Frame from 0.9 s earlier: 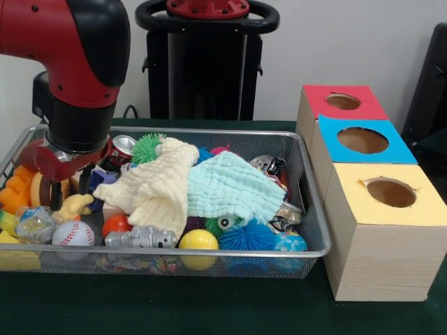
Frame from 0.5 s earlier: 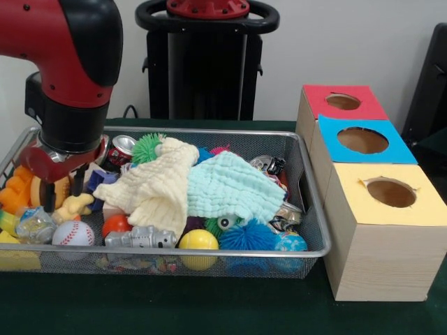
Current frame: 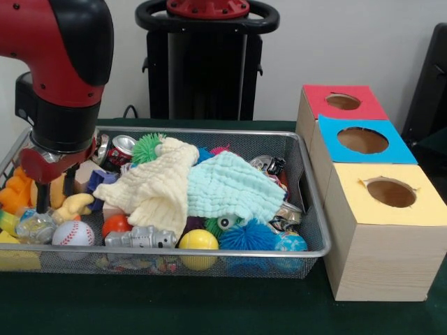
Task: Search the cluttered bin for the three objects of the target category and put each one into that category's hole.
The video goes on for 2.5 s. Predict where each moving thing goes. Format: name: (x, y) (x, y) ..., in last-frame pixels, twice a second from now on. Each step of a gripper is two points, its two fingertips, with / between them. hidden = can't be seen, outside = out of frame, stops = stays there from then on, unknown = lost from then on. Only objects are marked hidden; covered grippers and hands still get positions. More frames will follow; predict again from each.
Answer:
crushed clear plastic bottle: (36, 227) (36, 227) (36, 228) (38, 232) (43, 234) (41, 234)
white baseball: (73, 240) (73, 240) (74, 241) (75, 245) (81, 244) (82, 246)
gripper: (63, 198)/(45, 212) (54, 202)/(38, 216) (54, 212)/(37, 227) (52, 222)/(36, 237) (61, 227)/(47, 242) (54, 234)/(51, 237)

